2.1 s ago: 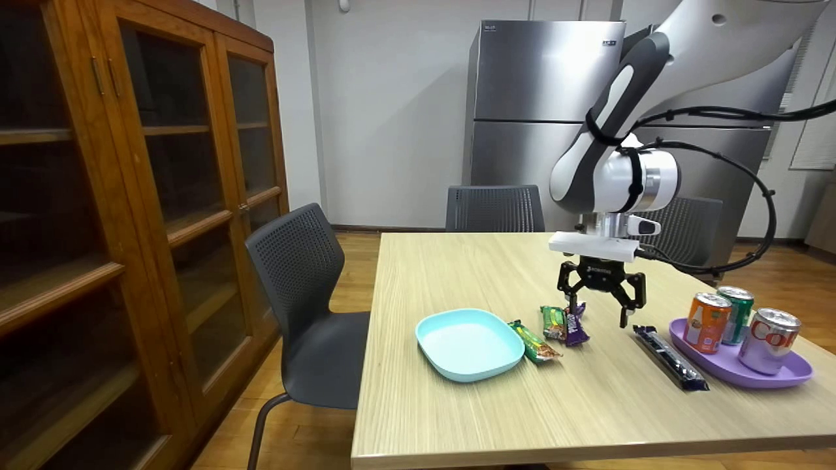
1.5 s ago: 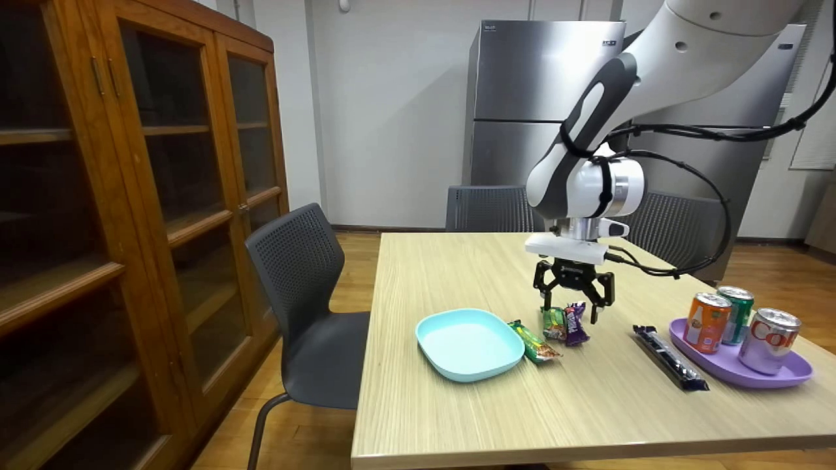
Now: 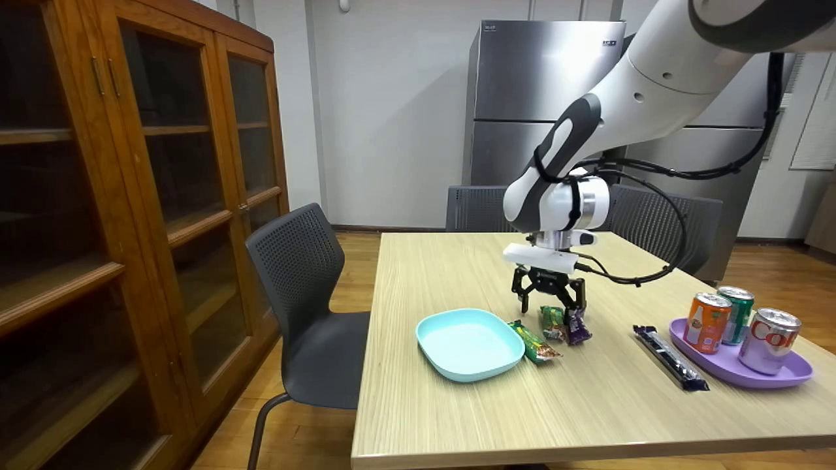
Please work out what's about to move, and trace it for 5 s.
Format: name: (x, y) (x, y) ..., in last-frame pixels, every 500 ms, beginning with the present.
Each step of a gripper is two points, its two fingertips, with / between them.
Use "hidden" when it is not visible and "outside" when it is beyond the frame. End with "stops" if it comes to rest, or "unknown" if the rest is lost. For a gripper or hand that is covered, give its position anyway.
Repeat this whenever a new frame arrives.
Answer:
green snack bar: (553, 322) (551, 322) (543, 320) (545, 309) (537, 300) (516, 313) (491, 332) (474, 336) (457, 339) (447, 344) (444, 345)
gripper: (566, 323)/(526, 313) (565, 322)/(527, 312) (556, 322)/(539, 318) (557, 314)/(540, 310) (552, 300)/(534, 296) (528, 315)/(508, 313) (500, 335)/(479, 334) (483, 340)/(461, 341) (468, 339)/(447, 340) (457, 344)/(438, 344) (458, 341)/(431, 342)

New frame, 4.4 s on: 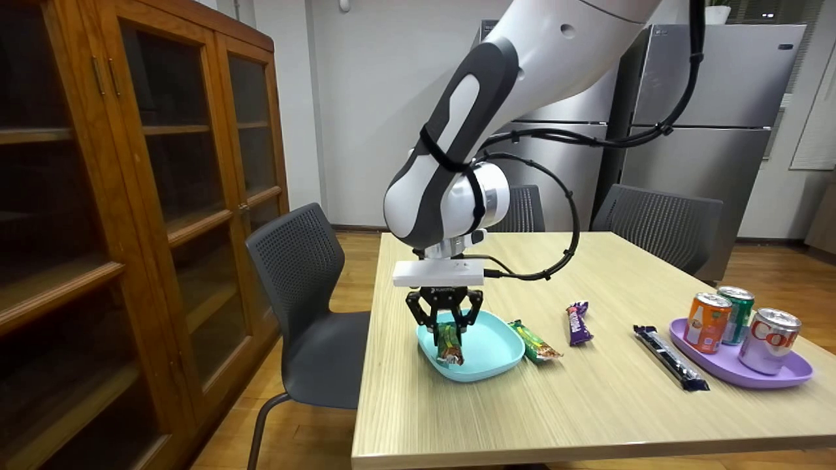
gripper: (458, 342)/(439, 343) (456, 343)/(434, 344) (467, 316)/(423, 316) (503, 285)/(459, 281) (559, 281)/(514, 275) (581, 284)/(535, 278) (582, 288)/(536, 282) (596, 298)/(550, 292) (598, 304)/(554, 300) (597, 313)/(555, 306) (587, 319)/(547, 311)

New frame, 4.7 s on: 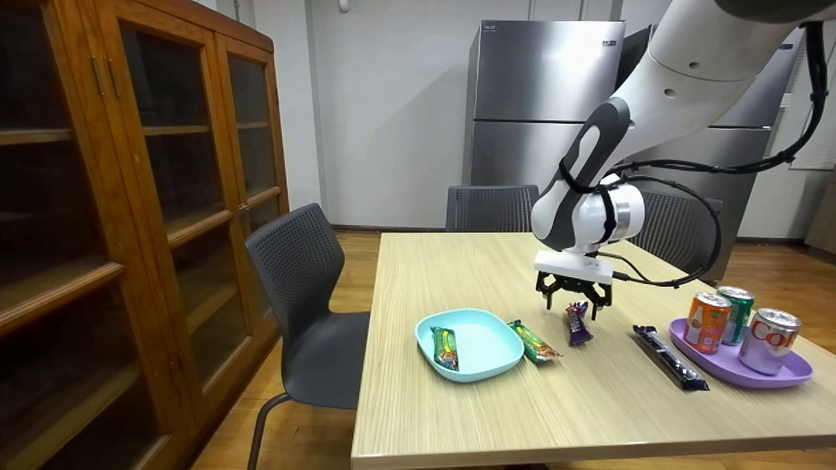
purple protein bar: (577, 324) (575, 324) (563, 316) (549, 296) (521, 296) (491, 296) (468, 302) (463, 317) (465, 329) (465, 336) (465, 342)
gripper: (592, 317)/(551, 309) (581, 320)/(551, 313) (571, 316)/(562, 314) (555, 297)/(548, 295) (529, 281)/(523, 280) (493, 285)/(486, 285) (463, 299)/(456, 299) (460, 313)/(453, 314) (465, 329)/(457, 330) (471, 330)/(453, 333) (484, 307)/(444, 313)

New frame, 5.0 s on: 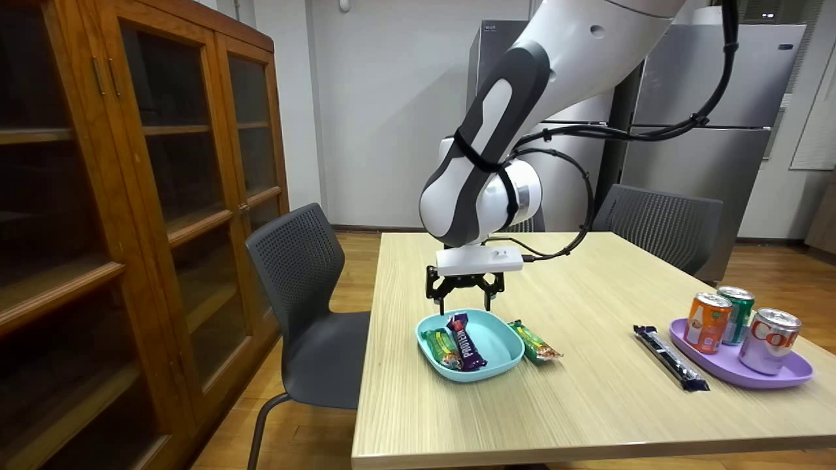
gripper: (484, 307)/(444, 313) (503, 289)/(463, 292) (526, 289)/(486, 292) (551, 297)/(512, 303) (559, 305)/(524, 316) (551, 319)/(522, 332) (552, 324)/(524, 338) (553, 325)/(525, 339) (558, 328)/(530, 342) (565, 333)/(538, 348) (572, 333)/(544, 347)

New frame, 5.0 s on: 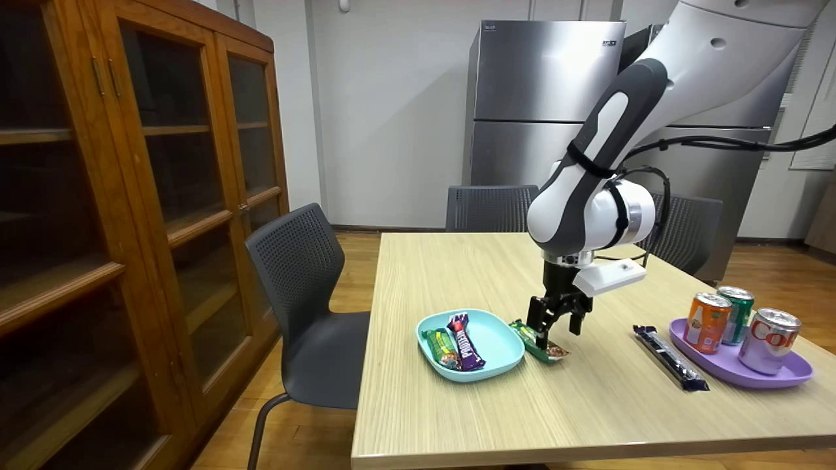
green snack bar: (538, 342) (542, 341) (542, 341) (542, 341) (542, 341) (542, 340) (542, 340) (542, 339) (540, 337) (534, 327) (521, 321)
gripper: (572, 333)/(544, 347) (578, 332)/(550, 346) (574, 325)/(546, 339) (566, 322)/(538, 336) (562, 323)/(536, 339) (559, 327)/(535, 345) (558, 329)/(535, 349) (552, 338)/(541, 347) (551, 338)/(541, 346) (546, 327)/(536, 335) (533, 321)/(522, 330)

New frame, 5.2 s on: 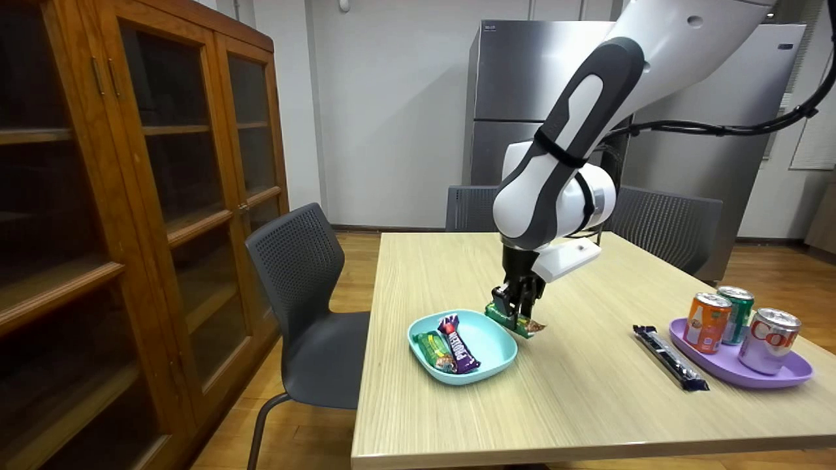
green snack bar: (515, 320) (500, 314) (490, 317) (481, 322) (475, 327) (471, 331) stops
gripper: (524, 319)/(512, 327) (509, 312)/(496, 321) (498, 312)/(485, 321) (491, 317)/(478, 326) (486, 325)/(472, 335) (479, 329)/(466, 339) (483, 326)/(460, 343) (490, 313)/(459, 335) (508, 306)/(475, 326) (530, 301)/(495, 317) (554, 305)/(515, 317)

